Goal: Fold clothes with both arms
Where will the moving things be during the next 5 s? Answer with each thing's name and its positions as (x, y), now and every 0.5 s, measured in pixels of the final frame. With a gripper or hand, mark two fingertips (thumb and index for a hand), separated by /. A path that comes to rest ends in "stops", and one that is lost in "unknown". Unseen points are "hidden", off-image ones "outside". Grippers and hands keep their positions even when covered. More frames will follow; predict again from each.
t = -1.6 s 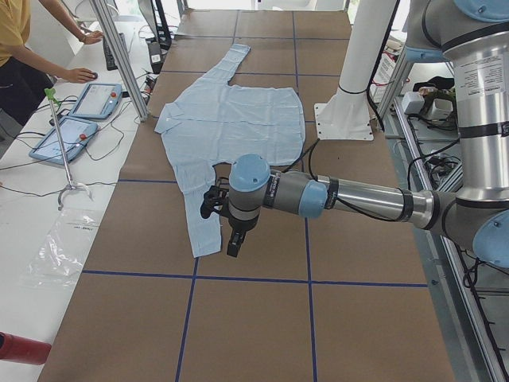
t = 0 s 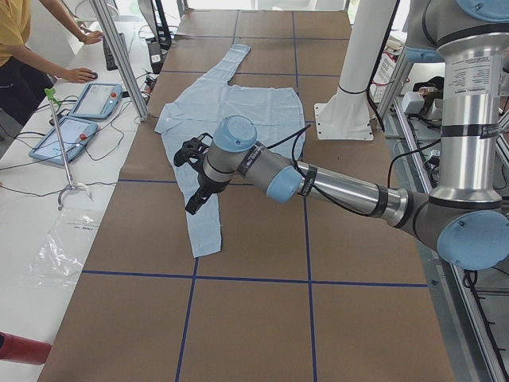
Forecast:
robot's right gripper: outside (237, 10)/(237, 4) (235, 33)/(237, 27) (238, 44)/(240, 38) (241, 47)/(243, 42) (244, 49)/(245, 45) (245, 48)/(245, 47) (241, 46)/(241, 46) (230, 34)/(230, 34) (209, 38)/(209, 38) (204, 65)/(204, 65)

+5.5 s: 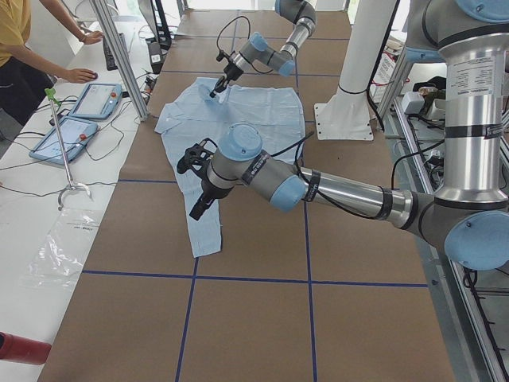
hand on the left: (88, 70)/(96, 74) (88, 70)/(96, 74) (88, 70)/(96, 74) (89, 70)/(97, 74) (89, 69)/(97, 73) (89, 69)/(97, 73) (89, 69)/(97, 73) (95, 54)/(102, 58) (100, 38)/(107, 42) (96, 49)/(102, 53) (91, 60)/(98, 65)
robot's left gripper: (196, 215)/(213, 194) (196, 216)/(213, 195) (194, 222)/(211, 200) (192, 221)/(209, 200) (188, 211)/(207, 190) (198, 216)/(212, 194) (203, 244)/(211, 220) (211, 245)/(215, 226) (214, 246)/(217, 230) (214, 249)/(217, 233) (215, 250)/(217, 234)
robot's right gripper: (210, 95)/(210, 95) (213, 111)/(213, 111) (214, 120)/(214, 120) (215, 123)/(215, 120) (195, 98)/(198, 89) (186, 47)/(188, 40) (198, 25)/(200, 19) (203, 23)/(205, 17) stops

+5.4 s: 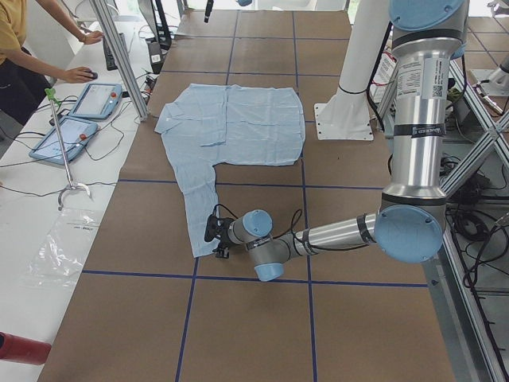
light blue shirt: (225, 137) (225, 137) (225, 137) (225, 137) (225, 136) (226, 133) (227, 130) (229, 128) stops
hand on the left: (87, 68)/(95, 73) (87, 69)/(94, 74) (87, 70)/(94, 74) (87, 70)/(94, 74) (84, 68)/(91, 73) (75, 66)/(82, 70) (65, 63)/(73, 67) (61, 58)/(64, 64) (57, 53)/(56, 60) outside outside
hand on the right: (99, 41)/(104, 35) (99, 41)/(104, 35) (99, 41)/(104, 35) (99, 41)/(104, 35) (99, 41)/(104, 35) (98, 41)/(104, 35) (97, 41)/(104, 36) (73, 42)/(79, 41) (48, 44)/(52, 47) outside outside
robot's left gripper: (215, 251)/(218, 235) (215, 250)/(217, 237) (216, 248)/(217, 241) (217, 246)/(217, 244) (213, 229)/(213, 228) (199, 177)/(199, 177) (183, 123)/(183, 122) (195, 86)/(195, 86) (219, 85)/(219, 85) (235, 89)/(235, 89) (238, 95)/(242, 86)

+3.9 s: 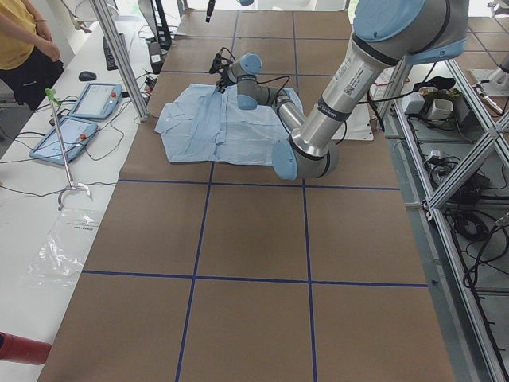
hand on the right: (48, 44)/(52, 47) outside outside outside outside outside outside outside outside outside (68, 33)/(74, 36)
robot's left gripper: (217, 84)/(217, 84) (234, 89)/(234, 89) (238, 95)/(241, 87) (240, 103)/(248, 90) (247, 127)/(254, 113) (268, 153)/(270, 137) (287, 163)/(286, 150) (293, 164)/(292, 158) (293, 162)/(292, 159) (293, 159)/(293, 159) (292, 155)/(292, 155)
robot's right gripper: (208, 23)/(209, 17) (208, 23)/(209, 17) (208, 24)/(210, 19) (216, 38)/(220, 33) (247, 57)/(251, 51) (265, 71)/(269, 65) (268, 73)/(272, 67) (268, 73)/(272, 67) (268, 73)/(272, 68) (272, 75)/(275, 69) (281, 80)/(283, 74)

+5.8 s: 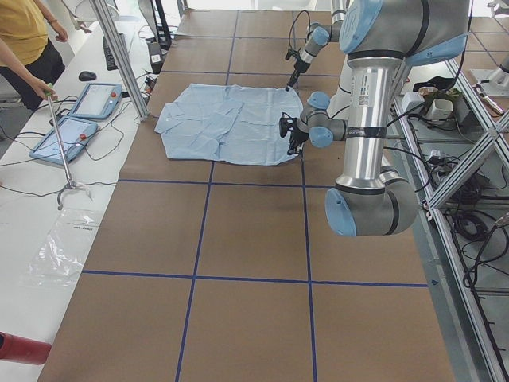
light blue shirt: (231, 125) (231, 125) (231, 125) (233, 123) (240, 119) (248, 114) (246, 114) (240, 116) (235, 118) stops
green-handled grabber stick: (61, 147) (22, 54) hidden hidden hidden hidden hidden hidden hidden hidden hidden
hand on the left: (52, 89)/(56, 99) (43, 64)/(43, 73) (45, 41)/(48, 51) (48, 22)/(54, 32) (48, 17)/(54, 26) (48, 12)/(53, 20) outside outside outside outside outside
hand on the right: (58, 39)/(64, 41) (62, 38)/(68, 39) (54, 27)/(61, 29) (47, 15)/(54, 20) (48, 13)/(55, 18) (49, 10)/(56, 16) outside outside outside outside outside
robot's left gripper: (289, 154)/(289, 154) (288, 154)/(288, 154) (288, 154)/(288, 154) (290, 149)/(290, 148) (303, 122)/(303, 122) (315, 98)/(315, 98) (271, 109)/(271, 109) (239, 108)/(239, 108) (216, 132)/(216, 132) (210, 143)/(210, 143) (210, 143)/(210, 141)
robot's right gripper: (286, 91)/(288, 86) (287, 92)/(289, 88) (289, 92)/(289, 90) (291, 89)/(291, 89) (303, 62)/(303, 62) (305, 49)/(305, 49) (278, 54)/(278, 54) (245, 44)/(246, 44) (224, 63)/(224, 63) (220, 76)/(220, 76) (219, 76)/(219, 76)

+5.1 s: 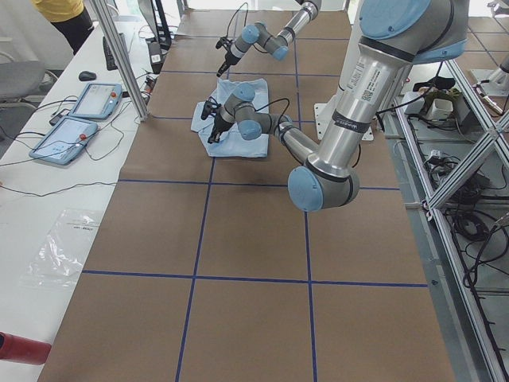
light blue shirt: (234, 119) (234, 119) (234, 119) (234, 119) (233, 120) (231, 121) (227, 125) (218, 133) (209, 140) (205, 143) (205, 143)
robot's left gripper: (209, 142)/(210, 140) (218, 144)/(222, 131) (253, 151)/(256, 136) (261, 157)/(262, 146) (262, 158)/(263, 149) (262, 152)/(262, 152) (228, 165)/(228, 165) (172, 167)/(172, 166) (152, 151)/(153, 149) (159, 156)/(166, 145) (172, 156)/(179, 141)
robot's right gripper: (218, 77)/(219, 75) (218, 75)/(223, 68) (218, 75)/(223, 68) (218, 75)/(223, 68) (218, 75)/(224, 68) (218, 76)/(224, 68) (218, 76)/(223, 69) (218, 76)/(224, 69) (218, 77)/(223, 70) (210, 84)/(218, 78) (209, 99)/(219, 95)

